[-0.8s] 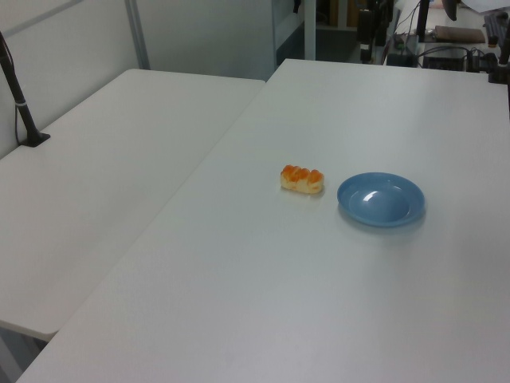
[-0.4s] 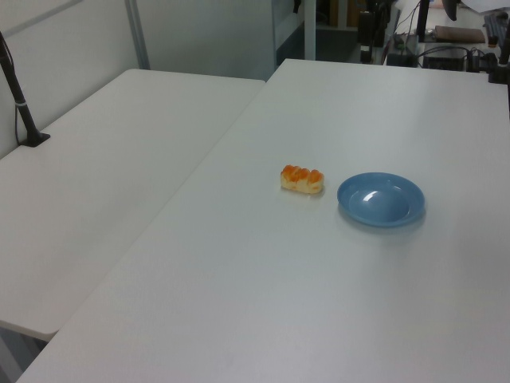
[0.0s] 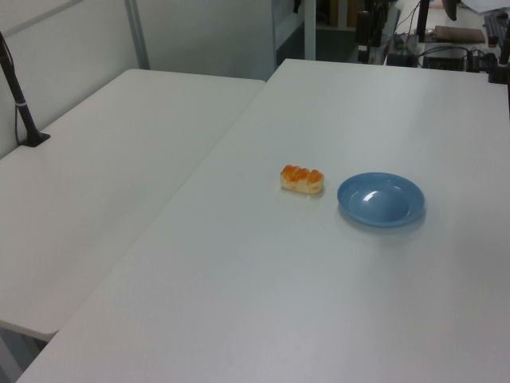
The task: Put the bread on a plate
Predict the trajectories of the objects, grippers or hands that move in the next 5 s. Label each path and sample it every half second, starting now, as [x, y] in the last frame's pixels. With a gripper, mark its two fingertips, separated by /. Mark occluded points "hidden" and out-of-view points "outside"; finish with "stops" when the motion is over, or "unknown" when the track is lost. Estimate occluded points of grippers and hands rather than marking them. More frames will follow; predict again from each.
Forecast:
bread roll: [302, 180] [302, 180] [302, 180] [302, 180] [302, 180] [299, 180] [314, 166] [350, 174] [375, 188] [373, 197] [373, 197]
gripper: [375, 47]/[364, 61] [361, 61]/[350, 76] [340, 91]/[328, 106] [320, 136]/[310, 153] [305, 166]/[294, 184] [298, 178]/[293, 189] [305, 163]/[299, 172] [354, 159]/[349, 169] [375, 187]/[370, 197] [373, 192]/[365, 206] [371, 161]/[361, 181]

